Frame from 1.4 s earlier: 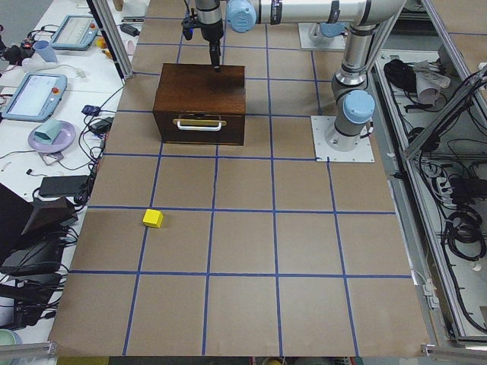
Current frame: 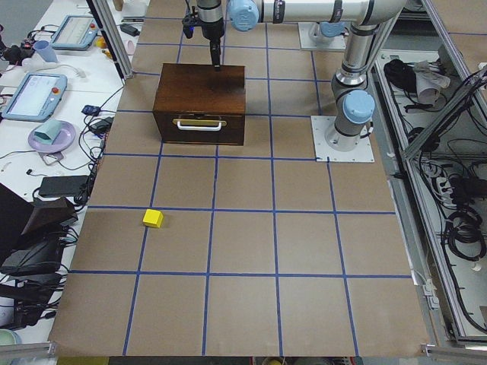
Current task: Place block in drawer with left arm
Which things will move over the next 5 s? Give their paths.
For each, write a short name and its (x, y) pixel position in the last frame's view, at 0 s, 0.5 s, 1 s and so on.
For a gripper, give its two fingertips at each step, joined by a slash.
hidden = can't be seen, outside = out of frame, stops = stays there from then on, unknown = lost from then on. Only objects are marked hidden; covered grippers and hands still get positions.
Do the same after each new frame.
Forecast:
robot's left gripper: (219, 71)/(219, 56) (216, 71)/(216, 56) (210, 78)/(209, 61) (201, 106)/(202, 86) (194, 132)/(197, 111) (192, 142)/(195, 120) (195, 145)/(197, 124) (196, 147)/(198, 126) (197, 149)/(199, 128) (196, 150)/(198, 129) (193, 154)/(197, 133)

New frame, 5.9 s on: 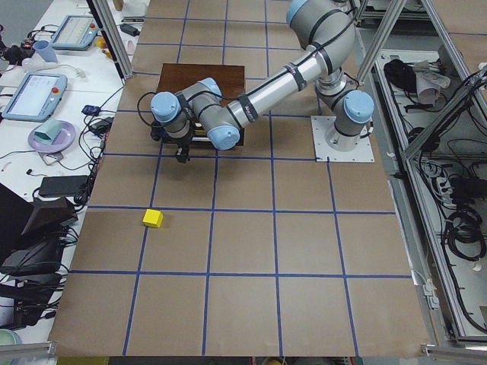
wooden drawer with white handle: (199, 124) (199, 127) (198, 130) (198, 133) (197, 135) (197, 138) stops
robot's left gripper: (189, 159)/(194, 139) (188, 163)/(194, 143) (189, 168)/(195, 147) (184, 170)/(192, 149) (182, 174)/(190, 153) (179, 177)/(188, 156) (179, 180)/(188, 159) (171, 181)/(181, 160) (159, 201)/(169, 179) (152, 218)/(162, 196) (149, 227)/(159, 206)

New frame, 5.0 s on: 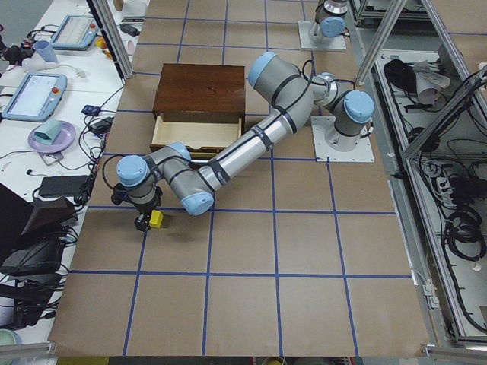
yellow block: (153, 218) (153, 219) (154, 209) (157, 176) (159, 144) (172, 126) (181, 127) (186, 134) stops
robot's left gripper: (149, 227)/(159, 206) (147, 228)/(156, 208) (149, 225)/(154, 213) (147, 211)/(153, 198) (154, 158)/(159, 145) (168, 128)/(170, 116) (181, 133)/(182, 122) (186, 140)/(187, 128) (184, 133)/(185, 112) (190, 106)/(192, 86) (203, 76)/(205, 59)

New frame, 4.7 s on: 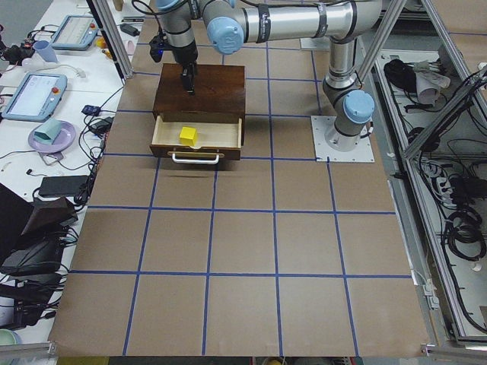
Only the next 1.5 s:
robot's left gripper: (195, 89)/(198, 71) (211, 71)/(213, 56) (223, 73)/(225, 57) (223, 73)/(225, 58)

